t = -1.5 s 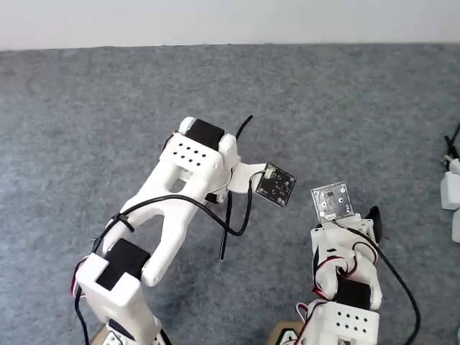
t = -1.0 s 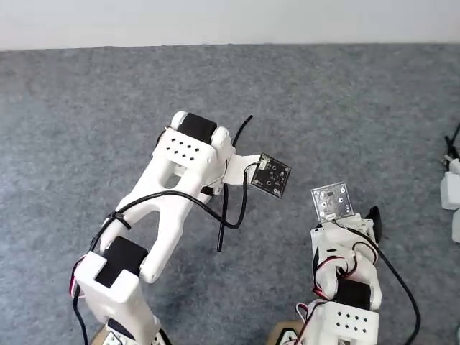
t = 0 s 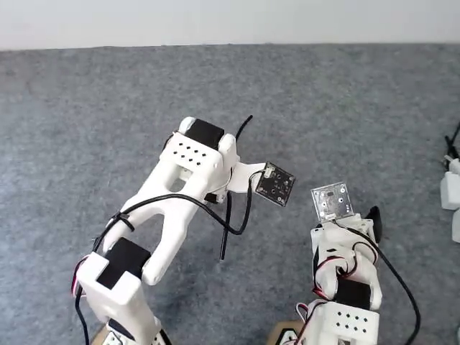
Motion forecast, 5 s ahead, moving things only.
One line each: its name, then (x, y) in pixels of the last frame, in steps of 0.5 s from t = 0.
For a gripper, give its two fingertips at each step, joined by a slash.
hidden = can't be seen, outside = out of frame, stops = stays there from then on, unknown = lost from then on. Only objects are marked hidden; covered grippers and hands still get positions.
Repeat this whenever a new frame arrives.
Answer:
white plug with black cord: (224, 204) (224, 203) (224, 202) (231, 206) (242, 204) (264, 172) (243, 133) (224, 142) (206, 174) (236, 211) (246, 243)
left gripper: (209, 184)/(213, 193) (207, 183)/(211, 192) (205, 181)/(209, 190) (211, 185)/(217, 194) (220, 184)/(226, 192) (232, 164)/(241, 169) (211, 140)/(221, 142) (193, 146)/(203, 148) (180, 175)/(189, 177) (214, 196)/(221, 202) (230, 218)/(234, 226)

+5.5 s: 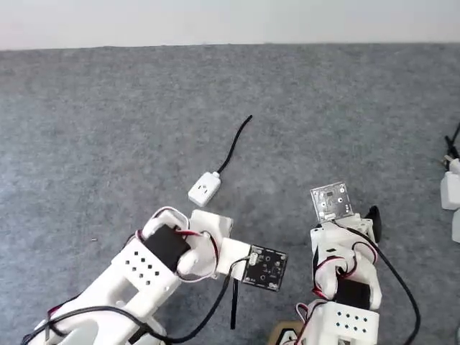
white plug with black cord: (230, 270) (230, 230) (231, 220) (232, 218) (229, 213) (229, 224) (233, 228) (228, 219) (231, 216) (224, 221) (210, 230)
left gripper: (226, 242)/(226, 252) (220, 202)/(223, 211) (218, 195)/(222, 204) (218, 196)/(221, 205) (212, 192)/(216, 201) (216, 199)/(219, 208) (220, 203)/(223, 212) (213, 196)/(217, 206) (213, 195)/(217, 207) (204, 194)/(213, 209) (189, 195)/(206, 211)

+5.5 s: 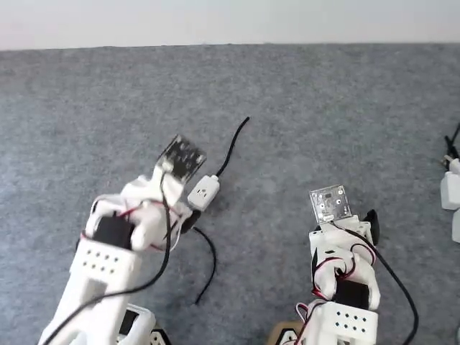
left gripper: (175, 196)/(198, 213) (167, 204)/(194, 232) (176, 206)/(207, 234) (159, 187)/(195, 193) (163, 205)/(198, 206) (168, 217)/(203, 213) (166, 229)/(204, 218) (166, 234)/(206, 221) (174, 220)/(210, 210) (174, 211)/(209, 205) (165, 210)/(203, 207)

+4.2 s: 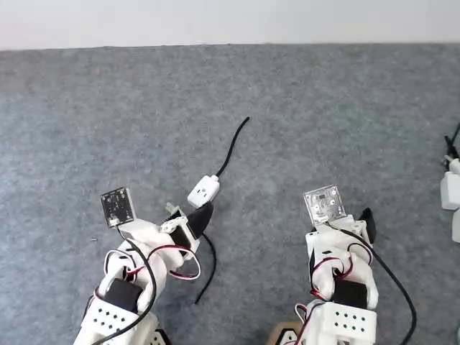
left gripper: (178, 211)/(211, 202) (171, 211)/(207, 207) (161, 208)/(197, 204) (156, 208)/(190, 198) (157, 216)/(187, 201) (159, 223)/(188, 206) (163, 226)/(192, 210) (167, 230)/(195, 213) (171, 231)/(193, 219) (175, 232)/(190, 225) (185, 226)/(194, 225)

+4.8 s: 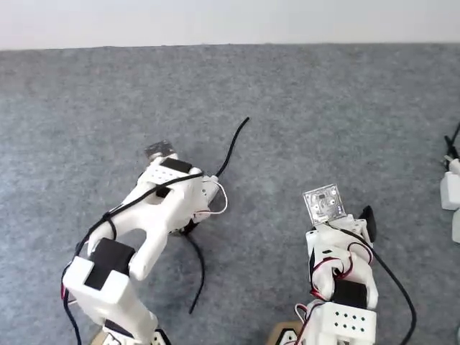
white plug with black cord: (186, 247) (199, 230) (212, 213) hidden hidden hidden hidden (232, 223) (231, 236) (217, 240) (193, 229)
left gripper: (178, 232)/(188, 229) (196, 216)/(204, 219) (215, 200)/(221, 209) (215, 211)/(219, 221) (224, 214)/(226, 225) (233, 215)/(233, 225) (241, 216)/(241, 226) (253, 226)/(251, 235) (258, 240)/(256, 249) (254, 242)/(253, 252) (231, 233)/(230, 243)
right gripper: (322, 220)/(369, 206) (322, 220)/(369, 206) (322, 220)/(369, 206) (319, 219)/(368, 204) (298, 218)/(355, 189) (287, 233)/(341, 191) (276, 247)/(327, 194) (270, 255)/(318, 196) (271, 247)/(319, 194) (275, 231)/(323, 190) (279, 229)/(327, 190)

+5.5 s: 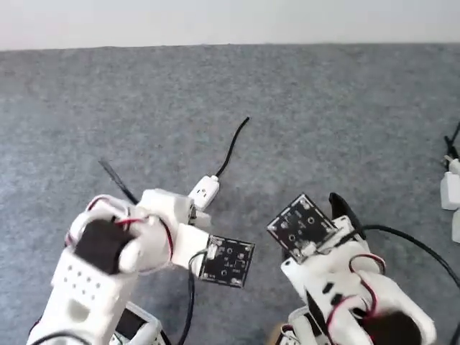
white plug with black cord: (163, 208) (176, 193) (166, 170) (175, 149) (179, 151) (182, 152) (185, 154) (180, 146) (178, 148) (177, 151) (179, 156)
left gripper: (195, 216)/(193, 225) (188, 208)/(182, 215) (175, 187)/(167, 193) (184, 169)/(177, 175) (188, 171)/(181, 178) (192, 173)/(184, 180) (195, 175)/(188, 182) (191, 171)/(184, 178) (190, 173)/(182, 180) (190, 175)/(181, 183) (192, 178)/(180, 190)
right gripper: (284, 236)/(332, 193) (277, 231)/(317, 191) (282, 225)/(323, 196) (279, 233)/(318, 208) stops

